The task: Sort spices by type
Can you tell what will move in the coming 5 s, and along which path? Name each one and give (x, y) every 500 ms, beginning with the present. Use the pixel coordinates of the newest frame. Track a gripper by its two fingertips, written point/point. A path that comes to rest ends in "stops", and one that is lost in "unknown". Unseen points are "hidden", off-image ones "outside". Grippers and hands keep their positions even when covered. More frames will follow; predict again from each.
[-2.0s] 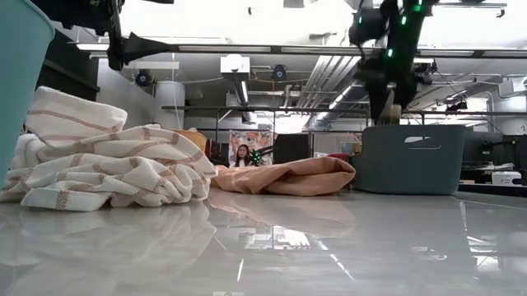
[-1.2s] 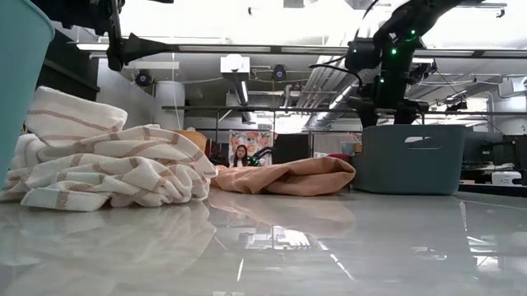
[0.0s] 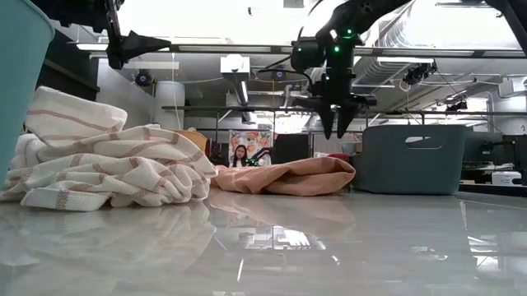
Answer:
red spice jar: (338, 167) (333, 167) (328, 166) (324, 166) (324, 166) (324, 166) (324, 165) (304, 150) (224, 102) (196, 100) (191, 120)
robot's left gripper: (171, 37)/outside (171, 37)/outside (171, 38)/outside (170, 38)/outside (171, 38)/outside (171, 14)/outside outside outside outside outside (145, 55)/(165, 54)
robot's right gripper: (328, 141)/(339, 140) (343, 154)/(343, 154) (330, 157)/(330, 157) (314, 140)/(314, 140) (309, 142)/(330, 144) (307, 158)/(336, 159) (311, 164)/(333, 165) (296, 134)/(312, 137) (219, 77)/(232, 88) (194, 94)/(206, 107) (188, 113)/(200, 124)

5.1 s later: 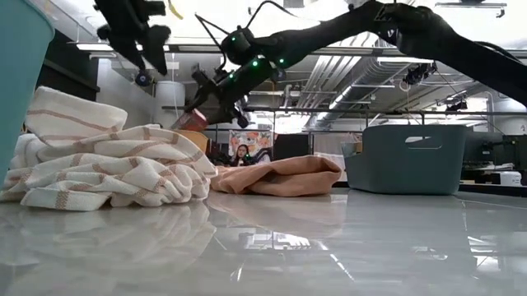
teal plastic basket: (15, 90) (15, 90) (15, 90) (15, 90) (16, 91) (19, 94) (21, 97) (21, 97) (24, 100) (29, 104) (30, 105)
robot's left gripper: (143, 65)/(164, 70) (141, 105)/(159, 117) (138, 100)/(159, 108) (145, 133)/(170, 128) (154, 148)/(169, 146) (161, 146)/(174, 146) (157, 143)/(180, 139) (142, 147)/(172, 143) (153, 162)/(182, 156) (154, 163)/(183, 158) (150, 165)/(179, 160)
robot's right gripper: (187, 113)/(199, 125) (183, 108)/(199, 124) (187, 90)/(201, 108) (207, 70)/(217, 90) (210, 69)/(219, 90) (210, 69)/(220, 90) (211, 68)/(220, 89) (219, 71)/(228, 91) stops

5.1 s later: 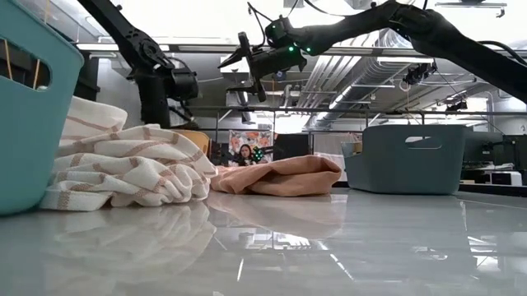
white striped towel: (105, 159) (110, 160) (115, 160) (116, 160) (117, 160) (120, 161) (123, 161) (129, 162) (132, 162) (135, 163) (137, 163)
teal plastic basket: (30, 105) (34, 106) (37, 107) (37, 107) (38, 108) (39, 108) (40, 109) (45, 109) (47, 110) stops
yellow plastic basket: (163, 156) (165, 156) (166, 156) (166, 156) (167, 156) (169, 156) (171, 156) stops
robot's left gripper: (149, 167)/(178, 162) (156, 168)/(184, 162) (168, 177)/(195, 168) (166, 176)/(185, 171) (173, 162)/(178, 161) (170, 165)/(185, 161) (181, 165)/(188, 163) (194, 155)/(194, 155) (193, 165)/(193, 165) (175, 146)/(175, 146) (167, 145)/(180, 142)

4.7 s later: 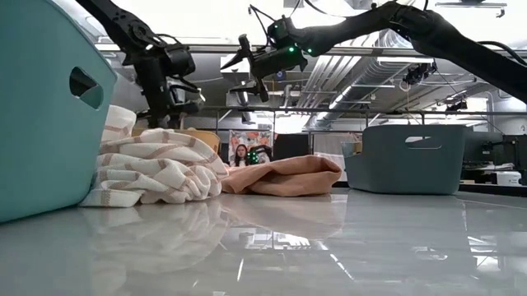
red spice jar: hidden hidden hidden hidden hidden hidden hidden (163, 83) (183, 85) (182, 86) (177, 82)
robot's left gripper: (174, 143)/(176, 143) (159, 145)/(180, 141) (161, 158)/(187, 153) (161, 171)/(187, 167) (148, 181)/(175, 182) (153, 175)/(175, 176) (164, 100)/(181, 97) (171, 88)/(176, 91) (192, 83)/(195, 88) (192, 83)/(195, 90) (186, 80)/(189, 87)
robot's right gripper: (220, 69)/(228, 90) (226, 76)/(235, 96) (230, 77)/(238, 97) (230, 77)/(238, 97) (230, 77)/(238, 96) (230, 77)/(238, 97) (229, 52)/(231, 73) (197, 52)/(204, 78) (194, 64)/(205, 87) (196, 70)/(207, 92) (201, 72)/(212, 93)

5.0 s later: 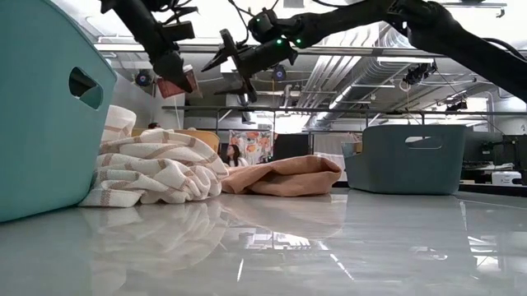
red spice jar: (177, 82) (178, 81) (180, 81) (180, 81) (184, 77) (189, 73) (189, 72) (192, 74) (210, 85) (206, 60) (196, 25)
robot's left gripper: (186, 80)/(189, 87) (188, 79)/(191, 85) (193, 78)/(195, 84) (188, 80)/(189, 87) (195, 72)/(198, 79) (200, 69)/(203, 74) (201, 64)/(205, 72) (199, 64)/(206, 70) (186, 67)/(189, 80) (160, 46)/(175, 30) (160, 31)/(172, 5)
robot's right gripper: (201, 72)/(212, 93) (196, 66)/(210, 93) (191, 64)/(205, 91) (194, 61)/(207, 90) (191, 56)/(204, 84) (187, 56)/(199, 81) (190, 60)/(199, 77) (191, 61)/(200, 77) (203, 72)/(211, 87) (212, 39)/(217, 55) (199, 13)/(203, 30)

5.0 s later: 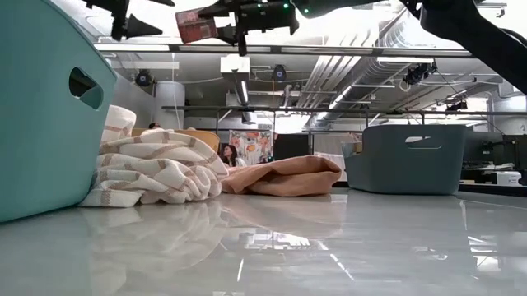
red spice jar: (196, 25) (186, 4) (185, 0) (184, 2) (158, 70) hidden hidden hidden hidden hidden hidden
robot's left gripper: (160, 31)/(172, 5) (178, 13)/outside (186, 4)/outside (182, 4)/outside (147, 91)/(158, 87) (126, 144)/(141, 144) (124, 153)/(144, 154) (131, 142)/(156, 142) (173, 98)/(188, 85) (181, 89)/(186, 74) (181, 120)/(181, 120)
robot's right gripper: (199, 13)/(203, 30) outside/(190, 3) outside outside/(192, 3) (230, 10)/(237, 36) (234, 28)/(243, 51) (236, 32)/(245, 55) (234, 32)/(244, 55) (237, 39)/(249, 61) (241, 44)/(252, 65) (241, 45)/(253, 66)

